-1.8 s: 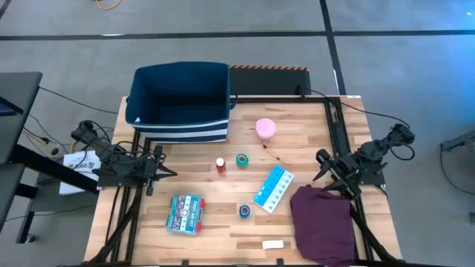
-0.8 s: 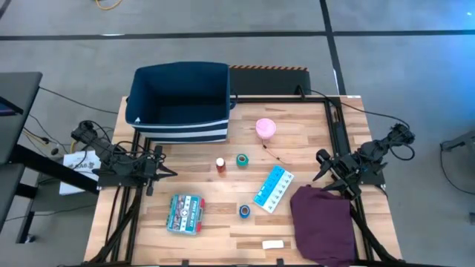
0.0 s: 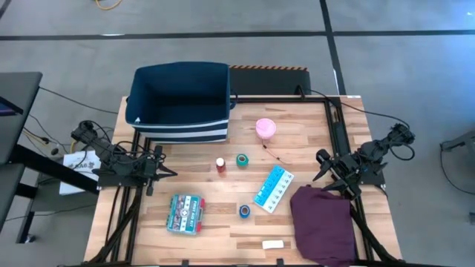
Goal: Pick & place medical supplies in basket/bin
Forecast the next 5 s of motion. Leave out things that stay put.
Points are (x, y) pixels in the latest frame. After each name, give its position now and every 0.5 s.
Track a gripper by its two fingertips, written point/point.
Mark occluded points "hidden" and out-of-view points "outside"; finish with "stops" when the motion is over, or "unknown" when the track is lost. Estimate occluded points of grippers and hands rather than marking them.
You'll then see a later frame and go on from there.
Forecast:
robot's left gripper: (178, 175)/(178, 175) (178, 175)/(178, 175) (179, 170)/(179, 170) (179, 171)/(179, 171) (165, 190)/(165, 190) (160, 193)/(160, 193) (169, 164)/(169, 164) (166, 161)/(166, 161) (172, 164)/(172, 164) (192, 183)/(192, 183) (204, 193)/(204, 193)

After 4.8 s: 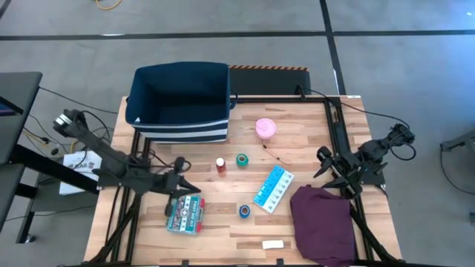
clear container with pink lid: (266, 131) (266, 131) (266, 131) (266, 131) (266, 131) (266, 131) (266, 131) (266, 131) (266, 131) (261, 138) (256, 148)
robot's left gripper: (201, 192)/(201, 192) (204, 188)/(204, 188) (205, 188)/(205, 188) (205, 188)/(205, 188) (206, 180)/(206, 180) stops
robot's right gripper: (321, 187)/(314, 178) (318, 171)/(313, 162) (311, 137)/(313, 130) (314, 130)/(316, 124) (295, 141)/(297, 135) (267, 152)/(270, 145) (265, 152)/(270, 146) (264, 150)/(269, 146) (262, 150)/(268, 146) (262, 147)/(266, 144) (261, 152)/(262, 151)

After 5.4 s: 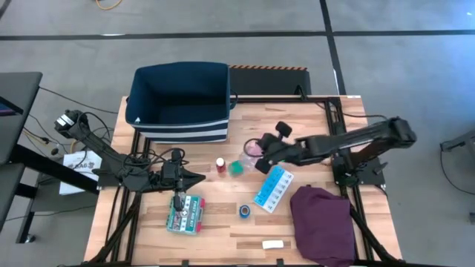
clear container with pink lid: (252, 156) (243, 129) (224, 101) (206, 95) (196, 105) hidden (200, 116) (207, 118) (212, 118) stops
green bandage roll: (235, 168) (217, 176) (203, 175) (198, 172) (197, 171) (197, 171) (197, 171) (197, 171) (197, 171) hidden hidden
robot's left gripper: (206, 177)/(206, 177) (206, 176)/(206, 176) (191, 160)/(191, 160) (170, 153)/(170, 153) (169, 157)/(169, 157) (169, 157)/(169, 157) (169, 157)/(169, 157) (173, 165)/(173, 165) (190, 179)/(190, 180) (208, 172)/(211, 176) (199, 168)/(203, 171)
robot's right gripper: (257, 140)/(257, 140) (257, 105)/(257, 104) (215, 92)/(215, 91) (197, 78)/(197, 77) (196, 93)/(197, 91) (197, 100)/(200, 94) (193, 98)/(195, 90) (214, 96)/(215, 88) (246, 123)/(246, 114) (250, 127)/(251, 118) (258, 126)/(260, 119)

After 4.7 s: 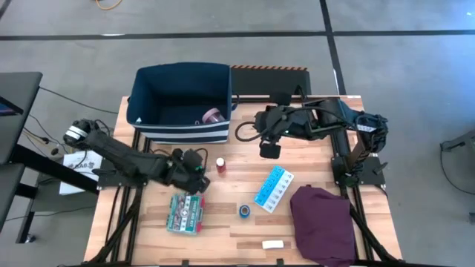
robot's left gripper: (202, 165)/(205, 168) (199, 170)/(202, 174) (200, 170)/(204, 176) (191, 167)/(194, 171) (198, 170)/(201, 174) (201, 172)/(204, 176) (203, 164)/(206, 168) (204, 165)/(206, 169) (203, 165)/(206, 169) (196, 160)/(202, 169) (192, 163)/(199, 170)
robot's right gripper: (255, 126)/(256, 118) (259, 127)/(260, 119) (258, 127)/(259, 119) (258, 127)/(259, 119) (258, 127)/(259, 119) (258, 127)/(260, 119) (259, 127)/(260, 119) (259, 127)/(260, 119) (259, 127)/(260, 119) (259, 127)/(260, 119) (262, 136)/(263, 128)

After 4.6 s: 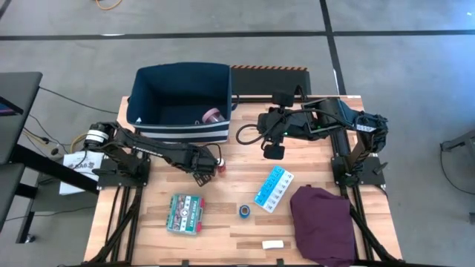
green bandage roll: hidden hidden hidden hidden hidden hidden hidden hidden (209, 154) hidden (182, 108)
robot's left gripper: (194, 160)/(201, 169) (191, 163)/(199, 170) (197, 166)/(201, 170) (208, 170)/(208, 170) (202, 167)/(205, 169) (196, 165)/(203, 172) (196, 164)/(203, 169) (213, 173)/(215, 175) (197, 125)/(200, 127) (179, 93)/(183, 95) (179, 100)/(187, 104)
robot's right gripper: (259, 127)/(260, 120) (263, 136)/(264, 128) (264, 136)/(265, 128) (262, 138)/(262, 130) stops

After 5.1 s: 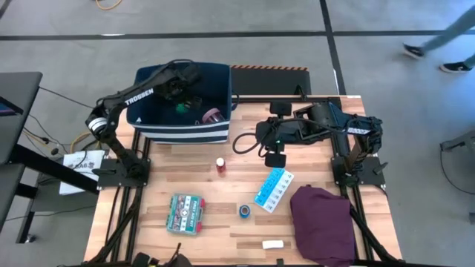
blue bandage roll: (244, 211) (244, 211) (244, 211) (244, 211) (244, 211) (244, 211) (240, 209) (235, 207) (234, 208) (234, 211) (235, 214)
robot's left gripper: (178, 99)/(187, 103) (182, 84)/(191, 90) (187, 84)/(197, 91) (186, 103)/(195, 113) (189, 110)/(197, 120) stops
robot's right gripper: (262, 138)/(262, 131) (262, 146)/(262, 138) (259, 181)/(258, 175) (259, 213)/(257, 204) (251, 218)/(249, 206) (249, 218)/(247, 205) (244, 216)/(243, 203) (237, 210)/(237, 199) (235, 208)/(235, 203) (232, 208)/(232, 207) (233, 211)/(233, 211)

